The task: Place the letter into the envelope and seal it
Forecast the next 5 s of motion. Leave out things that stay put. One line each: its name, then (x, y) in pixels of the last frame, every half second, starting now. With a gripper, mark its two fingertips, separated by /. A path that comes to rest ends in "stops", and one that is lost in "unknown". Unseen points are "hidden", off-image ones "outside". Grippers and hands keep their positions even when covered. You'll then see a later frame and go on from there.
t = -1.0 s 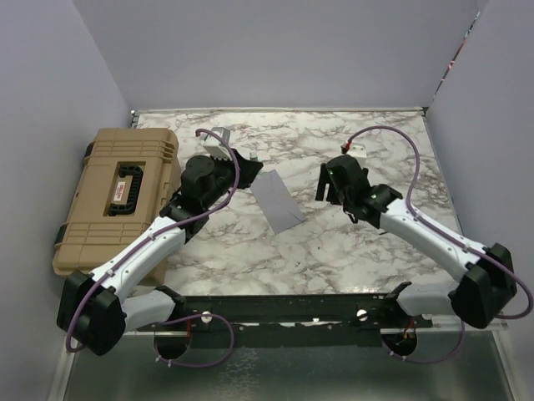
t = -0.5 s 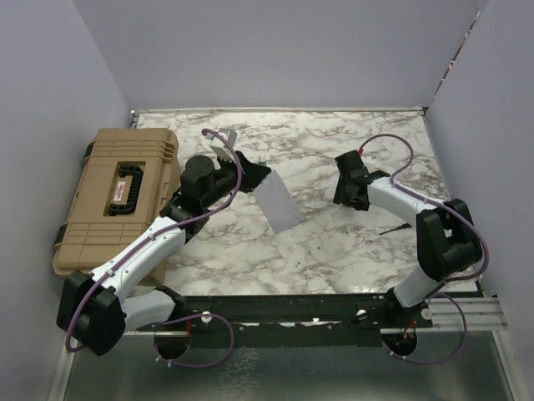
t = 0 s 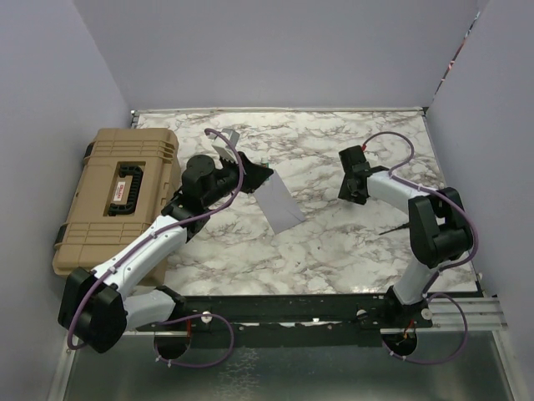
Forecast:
green and white glue stick: (264, 168) (265, 169) (277, 175) (290, 191) (297, 196) (300, 197) (302, 197) (302, 197) (304, 197) hidden hidden
small white glue cap: hidden hidden (336, 186) (323, 184) (316, 187) (312, 189) (310, 190) (310, 190) (313, 191) hidden hidden
robot's left gripper: (271, 170)/(272, 170) (271, 170)/(272, 170) (282, 177)/(283, 178) (297, 197)/(297, 198) (302, 202)/(303, 203) (304, 202)/(305, 203) (306, 200)/(307, 202) (308, 201)/(308, 203) (310, 203)/(310, 204) (310, 202)/(310, 203) (311, 198)/(311, 199)
robot's right gripper: (345, 197)/(355, 200) (346, 198)/(347, 198) (342, 187)/(343, 187) (325, 180)/(326, 180) (319, 183)/(319, 183) (315, 185)/(315, 185) stops

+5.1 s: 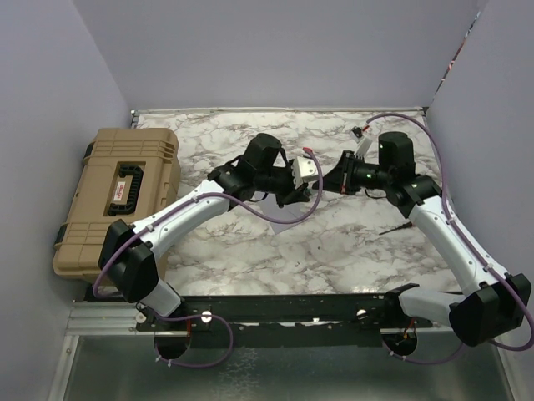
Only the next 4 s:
robot's left gripper: (311, 196)/(312, 198) (305, 204)/(306, 206) (298, 212)/(298, 214) (308, 201)/(309, 202) (266, 201)/(267, 201) (242, 214)/(249, 214) (237, 214)/(254, 212) (222, 169)/(251, 166) (161, 155)/(197, 153)
robot's right gripper: (314, 187)/(315, 187) (307, 196)/(308, 196) (300, 202)/(301, 203) (307, 178)/(320, 179) (322, 187)/(338, 189) (324, 202)/(340, 205) (324, 203)/(339, 206) (336, 198)/(352, 202) (375, 180)/(394, 185)

